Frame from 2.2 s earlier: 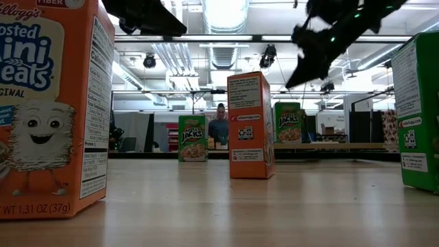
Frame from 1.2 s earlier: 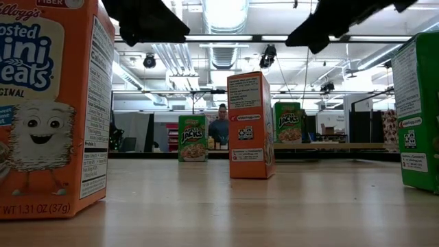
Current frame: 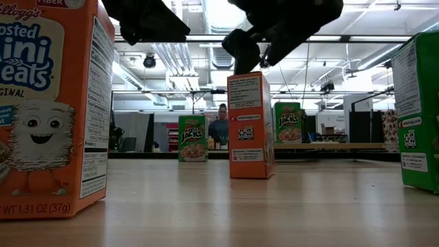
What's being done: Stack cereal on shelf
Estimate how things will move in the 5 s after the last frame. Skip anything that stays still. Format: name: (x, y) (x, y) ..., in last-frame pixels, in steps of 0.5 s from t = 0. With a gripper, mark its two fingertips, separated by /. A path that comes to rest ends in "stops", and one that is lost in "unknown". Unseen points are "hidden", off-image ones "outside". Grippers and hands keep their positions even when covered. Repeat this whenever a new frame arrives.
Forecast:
orange Mini-Wheats cereal box: (252, 126) (252, 126) (252, 126) (250, 126) (270, 128) (330, 143) (347, 146) (348, 146) (346, 146) (343, 145) (333, 138)
robot's left gripper: (185, 38)/(189, 32) (186, 36)/(189, 30) (186, 36)/(189, 30) (186, 36)/(190, 29) (187, 35)/(190, 28) (187, 34)/(190, 27) (188, 32)/(191, 25) (188, 32)/(191, 25) (188, 32)/(191, 25) (188, 32)/(192, 24) (198, 23)/(203, 14)
robot's right gripper: (271, 63)/(240, 79) (269, 85)/(238, 97) (271, 87)/(240, 100) (266, 89)/(244, 98) (278, 56)/(262, 69) (296, 51)/(292, 59) (335, 89)/(328, 98) (341, 100)/(333, 110) (376, 106)/(360, 116) (377, 128)/(360, 132) (357, 130)/(348, 132)

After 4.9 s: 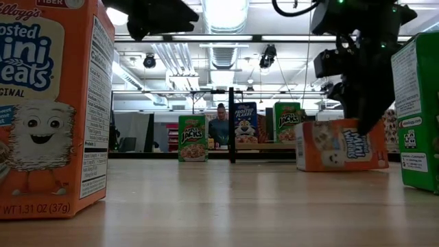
orange Mini-Wheats cereal box: (341, 145) (304, 106) (281, 78) (278, 77) (274, 75) (265, 61) (239, 6) (238, 5) (237, 7) (237, 10) (237, 5)
robot's left gripper: (194, 27)/(198, 18) (218, 21)/(228, 5) (244, 46)/(256, 31) (242, 62)/(258, 50) (247, 66)/(256, 59) (240, 58)/(246, 52) (208, 5)/outside (208, 5)/outside (208, 11)/outside (207, 12)/(210, 2) (208, 9)/outside
robot's right gripper: (363, 132)/(352, 134) (321, 94)/(313, 98) (304, 74)/(296, 79) (298, 71)/(291, 76) (298, 69)/(289, 75) (305, 32)/(292, 43) outside/(292, 0) outside/(267, 17) outside/(267, 3) outside/(269, 4) outside/(259, 5)

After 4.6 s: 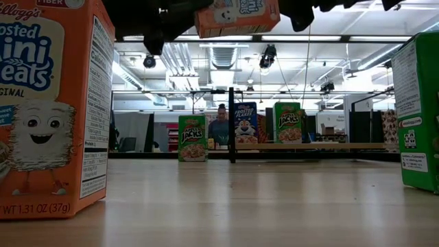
orange Mini-Wheats cereal box: (237, 10) (237, 4) (236, 2) (237, 3) (238, 3) (239, 3) (241, 5) (287, 79) (335, 128) (346, 128) (346, 128)
robot's left gripper: (208, 11)/outside (209, 8)/outside (209, 4)/outside (209, 8)/outside (209, 7)/outside (211, 3)/outside (211, 7)/outside (207, 15)/outside (195, 18)/outside stops
robot's right gripper: outside/(267, 4) outside/(258, 5) outside/(254, 9) outside/(260, 3) outside outside/(255, 8) outside/(255, 3) outside/(262, 5) (308, 43)/(302, 51) (347, 71)/(326, 80) (342, 81)/(323, 89)

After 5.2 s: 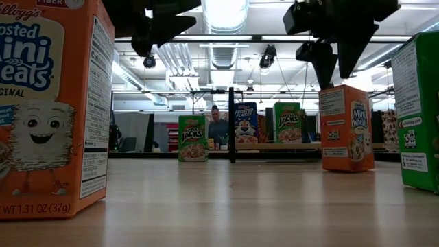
orange Mini-Wheats cereal box: (346, 128) (346, 128) (346, 128) (346, 128) (346, 128) (342, 104) (360, 122) (388, 154) (385, 154) (383, 154) (360, 155)
robot's left gripper: (195, 19)/(198, 1) (195, 21)/(199, 4) (195, 21)/(199, 4) (195, 21)/(199, 4) (195, 20)/(199, 2) outside outside outside stops
robot's right gripper: (346, 78)/(326, 88) (365, 92)/(334, 102) (367, 99)/(336, 108) (362, 100)/(335, 108) (357, 99)/(338, 105) (345, 70)/(332, 76) (336, 77)/(334, 77) (334, 75)/(333, 83) (397, 122)/(396, 122) (396, 136)/(396, 136) (363, 144)/(363, 144)

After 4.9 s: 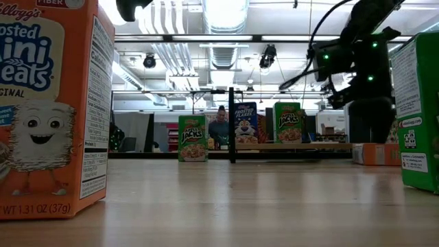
orange Mini-Wheats cereal box: (381, 154) (277, 157) (270, 158) (270, 158) (271, 158) (271, 158) (265, 151) (250, 135) (237, 129) stops
robot's left gripper: outside outside (207, 57)/(208, 57) (234, 121)/(234, 121) (241, 140)/(241, 140) (241, 143)/(241, 143) (235, 148)/(235, 148) (227, 150)/(227, 150) (215, 156)/(215, 156) (197, 121)/(197, 121) (225, 50)/(225, 50)
robot's right gripper: (382, 146)/(382, 146) (291, 76)/(291, 76) (297, 97)/(297, 97) (312, 113)/(312, 113) (314, 114)/(314, 114) (316, 148)/(316, 148) (295, 143)/(295, 143) (261, 104)/(261, 104) (249, 97)/(249, 97) (249, 89)/(249, 89) (252, 87)/(252, 87)

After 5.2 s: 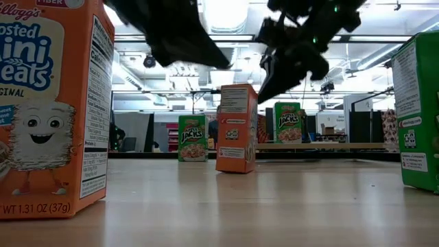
orange Mini-Wheats cereal box: (237, 129) (237, 129) (239, 129) (239, 129) (239, 129) (239, 129) (240, 129) (245, 123) (267, 100) (288, 107) (310, 114)
robot's left gripper: (228, 65)/(228, 65) (223, 101)/(223, 101) (214, 109)/(214, 109) (205, 89)/(205, 89) (195, 50)/(195, 50) (185, 55)/(185, 55) stops
robot's right gripper: (257, 103)/(257, 103) (253, 103)/(253, 103) (266, 111)/(266, 111) (273, 75)/(273, 75) (252, 50)/(249, 56) (239, 58)/(227, 70) (242, 97)/(230, 102) (243, 98)/(235, 102) (276, 66)/(269, 70) (313, 72)/(311, 72) (324, 96)/(324, 95)

